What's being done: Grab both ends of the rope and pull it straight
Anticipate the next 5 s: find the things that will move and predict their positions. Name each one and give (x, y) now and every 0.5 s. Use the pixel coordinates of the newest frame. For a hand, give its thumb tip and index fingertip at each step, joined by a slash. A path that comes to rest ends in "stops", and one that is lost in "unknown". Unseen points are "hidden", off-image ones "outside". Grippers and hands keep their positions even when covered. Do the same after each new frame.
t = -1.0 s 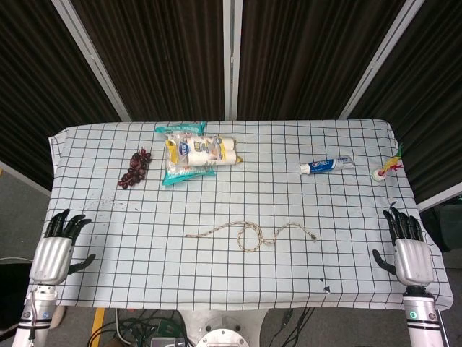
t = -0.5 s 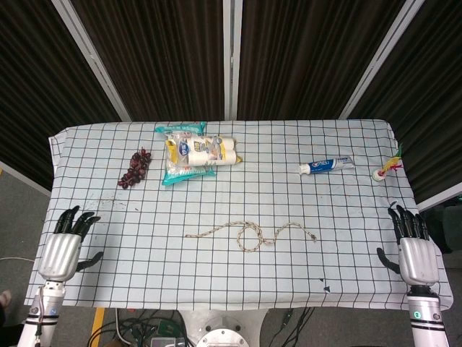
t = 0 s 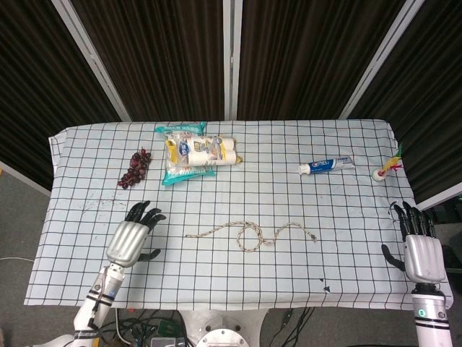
left robot hand: (160, 250)/(165, 218) (188, 251)/(195, 223) (193, 244)/(199, 221) (192, 238)/(196, 226) (191, 236)/(193, 230) stops
right robot hand: (383, 245)/(395, 205) (385, 242)/(398, 202) (387, 242)/(401, 202) (388, 243)/(401, 202) (388, 243)/(401, 202) (387, 243)/(401, 202) (388, 243)/(402, 203) (379, 243)/(391, 203) (358, 242)/(364, 202) (326, 233)/(328, 197) (310, 231)/(310, 201)

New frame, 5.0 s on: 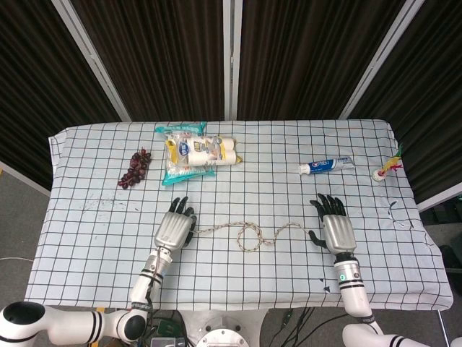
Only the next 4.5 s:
left robot hand: (192, 233)/(193, 230) (190, 232)/(191, 228) (189, 231)/(190, 228) (190, 231)/(191, 228) (189, 231)/(190, 228) (188, 230)/(188, 226) (164, 225)/(165, 221) (142, 226)/(143, 222) (131, 229)/(131, 225) (130, 231)/(130, 227)
right robot hand: (310, 231)/(310, 201) (305, 234)/(303, 207) (304, 231)/(302, 218) (303, 230)/(302, 225) (305, 231)/(304, 227) (308, 230)/(306, 226) (330, 230)/(328, 226) (347, 233)/(346, 229) (355, 238)/(354, 234) (356, 240)/(355, 237)

